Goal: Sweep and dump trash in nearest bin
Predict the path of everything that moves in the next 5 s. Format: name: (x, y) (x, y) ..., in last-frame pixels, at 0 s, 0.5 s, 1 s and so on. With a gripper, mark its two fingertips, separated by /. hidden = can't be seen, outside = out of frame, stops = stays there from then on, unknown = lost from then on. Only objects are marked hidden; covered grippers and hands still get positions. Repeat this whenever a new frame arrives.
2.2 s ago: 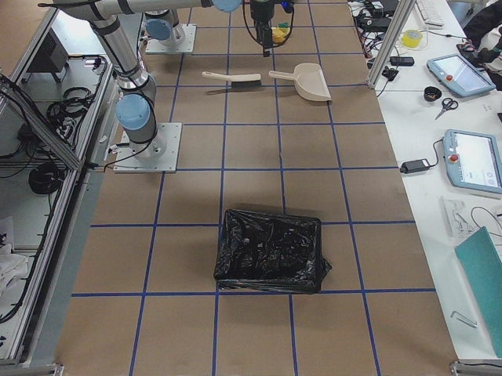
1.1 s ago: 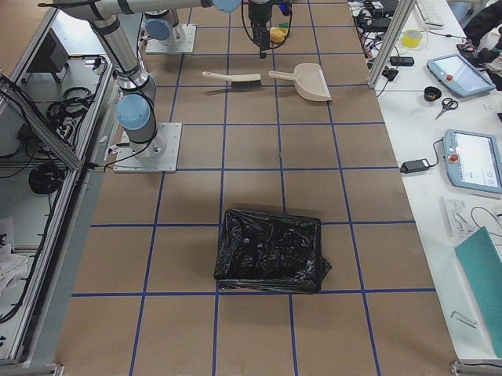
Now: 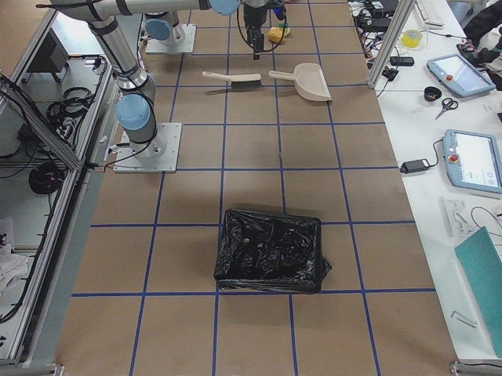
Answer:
beige hand brush with dark bristles: (238, 79) (238, 79) (238, 79) (238, 79) (238, 79) (238, 78) (238, 78) (239, 76) (241, 75) (245, 72) (253, 66)
beige dustpan: (309, 81) (309, 81) (309, 81) (309, 81) (309, 81) (309, 81) (309, 81) (311, 81) (313, 80) (316, 70) (323, 41)
robot's left gripper: outside outside outside (298, 18)/(298, 28) (293, 47)/(292, 57) (284, 67)/(284, 78) (279, 74)/(279, 84) (278, 76)/(278, 83) (278, 76)/(278, 80) (295, 52)/(295, 56) (306, 14)/(305, 17)
robot's right gripper: (251, 45)/(257, 59) (235, 51)/(240, 65) (226, 57)/(230, 70) (221, 64)/(224, 76) (219, 67)/(221, 78) (213, 72)/(214, 80) (212, 75)/(212, 81) (213, 76)/(213, 80) (217, 76)/(217, 79) (216, 74)/(216, 78) (223, 69)/(223, 72)

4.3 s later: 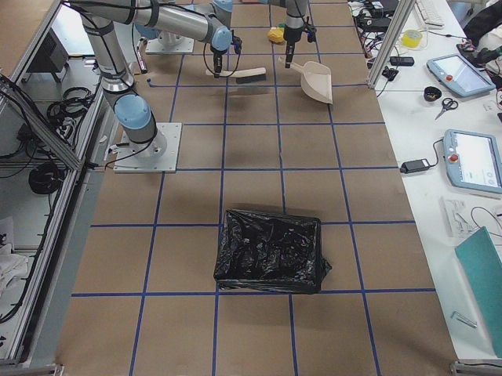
beige hand brush with dark bristles: (242, 74) (250, 68) (259, 63) (271, 59) (283, 57) (295, 54) (290, 48) (285, 42) (280, 38) (276, 35) (274, 26)
beige dustpan: (314, 80) (321, 50) (328, 21) (322, 11) (312, 6) (302, 2) (292, 8) (287, 12) (284, 14) (282, 15) (280, 16)
orange-yellow food lump: (275, 36) (275, 36) (275, 36) (275, 36) (275, 36) (275, 36) (275, 35) (275, 33) (274, 31) (272, 28) (269, 26)
robot's left gripper: (287, 64)/(287, 68) (305, 25)/(304, 29) outside outside outside outside outside outside outside stops
robot's right gripper: (216, 75)/(216, 78) (219, 72)/(219, 75) (231, 62)/(231, 66) (252, 56)/(252, 59) (263, 55)/(263, 58) (270, 51)/(270, 54) (267, 40)/(267, 44) (259, 37)/(259, 40) (256, 35)/(255, 38) (250, 33)/(250, 36) (250, 27)/(249, 30)

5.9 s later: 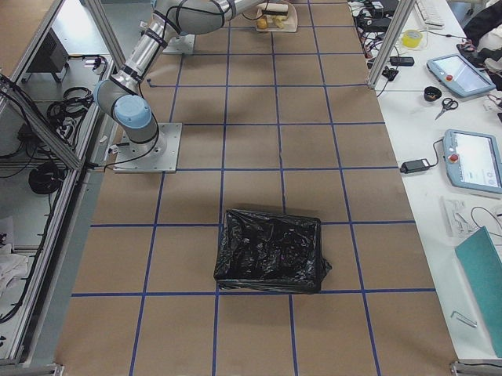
beige hand brush with dark bristles: (272, 9) (272, 8) (273, 10) (280, 20) (271, 39) (262, 58) (254, 71) (248, 75) (242, 78) stops
robot's right gripper: (245, 4)/(245, 8) outside/(244, 3) (245, 6)/(244, 9) (253, 15)/(253, 18) (246, 40)/(246, 43) (234, 58)/(234, 61) (223, 73)/(223, 76) (217, 75)/(217, 79) stops

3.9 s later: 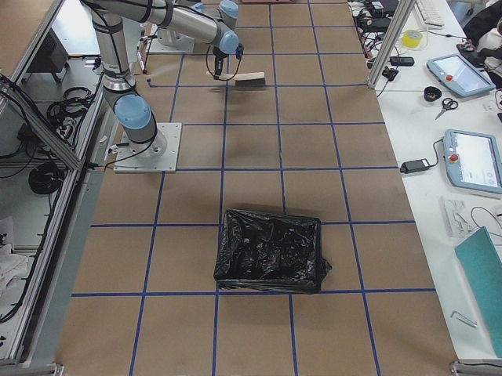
beige dustpan: hidden hidden hidden hidden hidden hidden (321, 8) (318, 23) (316, 39) (313, 54) (311, 63)
robot's left gripper: outside outside outside outside outside outside outside outside/(290, 0) (289, 14)/(287, 18) (284, 33)/(283, 37) (283, 49)/(282, 53)
robot's right gripper: (216, 76)/(216, 80) (217, 77)/(217, 81) (218, 77)/(218, 81) (219, 73)/(218, 82) (220, 70)/(220, 81) (223, 66)/(223, 78) (238, 57)/(238, 68) (263, 54)/(269, 66) (287, 62)/(293, 74) (283, 57)/(286, 72) (271, 48)/(276, 63)

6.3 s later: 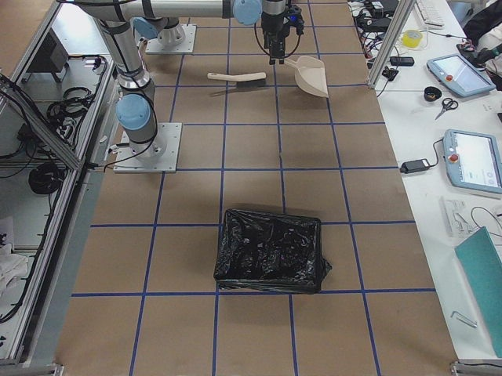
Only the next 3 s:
beige dustpan: (310, 74) (307, 79) (305, 82) stops
robot's left gripper: (281, 60)/(281, 65) (279, 65)/(279, 69) (277, 67)/(277, 72) (279, 59)/(278, 69) (285, 35)/(287, 45) (288, 2)/(290, 11) outside

